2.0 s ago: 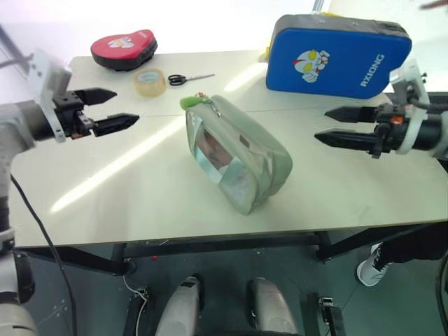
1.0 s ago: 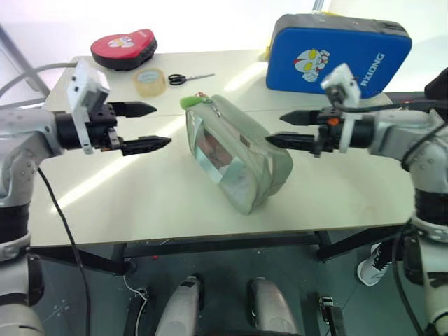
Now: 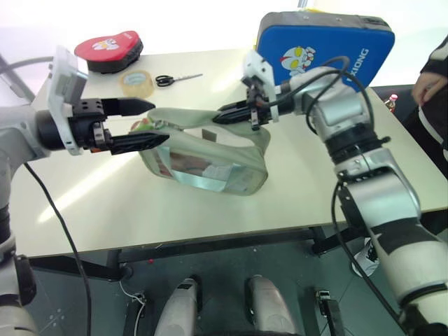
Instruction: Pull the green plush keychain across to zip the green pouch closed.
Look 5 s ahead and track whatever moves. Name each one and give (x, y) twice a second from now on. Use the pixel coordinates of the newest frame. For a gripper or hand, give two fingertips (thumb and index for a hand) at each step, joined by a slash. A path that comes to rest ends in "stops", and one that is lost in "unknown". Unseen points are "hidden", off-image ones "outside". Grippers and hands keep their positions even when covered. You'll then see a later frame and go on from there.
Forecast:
green pouch with clear window: (204, 150) (199, 153) stops
green plush keychain: (140, 129) (132, 141) (128, 148) (129, 147) (129, 145) (126, 141) (128, 138) (131, 134) (130, 116) (160, 107) (177, 107)
left gripper: (156, 106)/(170, 136) (150, 104)/(166, 134) (146, 104)/(164, 133) (145, 103)/(163, 132) (117, 102)/(137, 127) (115, 127)/(136, 148) (121, 137)/(137, 153) (128, 138)/(136, 148) (130, 122)/(132, 126) (155, 109)/(156, 114) (166, 100)/(167, 115)
right gripper: (217, 110)/(211, 120) (222, 85)/(218, 109) (232, 72)/(231, 102) (231, 116)/(231, 131) (229, 142)/(229, 148) (229, 140)/(228, 147) stops
human hand: (426, 99)/(420, 106) (416, 103)/(411, 109) (415, 104)/(410, 110) (415, 107)/(411, 113) (414, 107)/(409, 114) (417, 110)/(412, 116) stops

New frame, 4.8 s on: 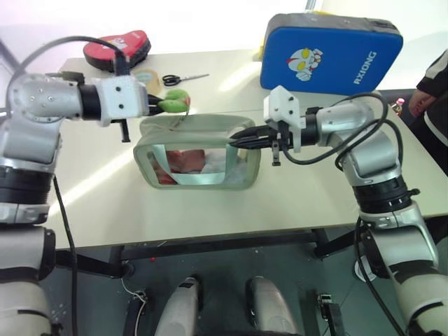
green plush keychain: (175, 102) (180, 115) (182, 120) (181, 120) (182, 117) (183, 117) (185, 117) (184, 118) (225, 101) (265, 106) (271, 127)
left gripper: (169, 103)/(169, 108) (161, 95)/(165, 127) (141, 105)/(153, 141) (135, 132)/(148, 152) (141, 143)/(148, 149) (143, 145)/(150, 150) (146, 146)/(152, 150) (146, 146)/(153, 150) (146, 146)/(153, 150) (148, 144)/(154, 149) (149, 143)/(156, 148)
right gripper: (229, 137)/(228, 144) (229, 138)/(228, 144) (229, 138)/(228, 144) (228, 137)/(227, 144) (227, 136)/(227, 143) (210, 69)/(200, 98) (199, 87)/(184, 111) (191, 102)/(185, 111) (232, 86)/(228, 92) (273, 96)/(269, 101) (277, 125)/(275, 130)
human hand: (419, 110)/(414, 117) (417, 110)/(412, 117) (416, 110)/(411, 117) (417, 110)/(412, 117) (418, 111)/(413, 118) (418, 111)/(413, 118) (419, 111)/(414, 118) (419, 111)/(414, 118) (420, 111)/(416, 118) (425, 109)/(420, 115) (431, 115)/(425, 121)

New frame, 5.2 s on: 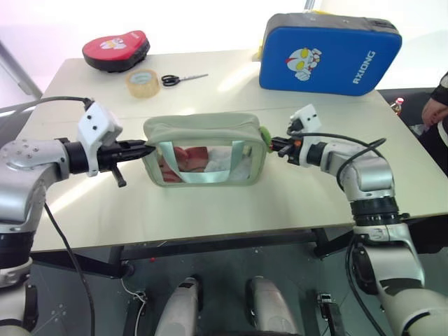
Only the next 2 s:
green plush keychain: (265, 139) (268, 144) (270, 154) stops
right gripper: (270, 140)/(268, 145) (272, 142)/(271, 147) (274, 152)/(272, 158) (302, 111)/(286, 134) (284, 106)/(276, 134)
human hand: (433, 120)/(427, 126) (439, 123)/(433, 128) (414, 117)/(408, 123) outside outside

